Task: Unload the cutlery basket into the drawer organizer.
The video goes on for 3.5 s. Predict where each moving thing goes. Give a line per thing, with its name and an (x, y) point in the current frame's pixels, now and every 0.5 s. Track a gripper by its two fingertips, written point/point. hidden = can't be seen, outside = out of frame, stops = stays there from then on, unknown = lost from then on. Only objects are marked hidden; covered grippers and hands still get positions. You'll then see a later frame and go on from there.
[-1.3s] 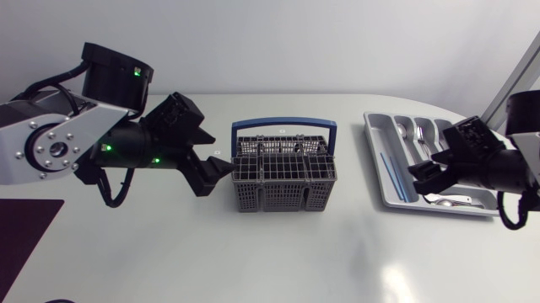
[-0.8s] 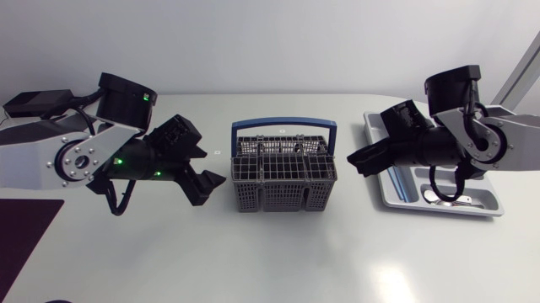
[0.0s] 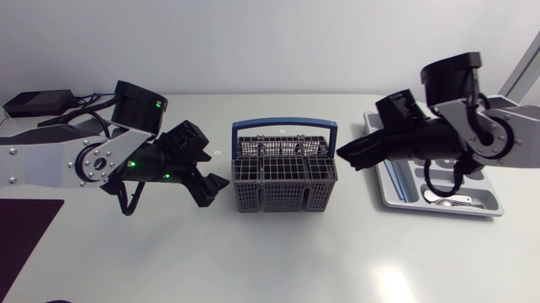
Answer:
grey cutlery basket with blue handle: (284, 167) (284, 167) (267, 161) stops
robot's left gripper: (210, 164)/(230, 192) (213, 165)/(232, 192) (203, 161)/(222, 186) (200, 156)/(220, 181) (164, 129)/(192, 158) (124, 132)/(160, 159) (100, 141)/(142, 168) (85, 161)/(132, 181)
robot's right gripper: (336, 155)/(358, 146) (336, 174)/(357, 166) (317, 172)/(338, 162) (319, 170)/(345, 158) (355, 149)/(391, 133) (391, 158)/(435, 142) (410, 166)/(458, 151) (419, 178)/(470, 166)

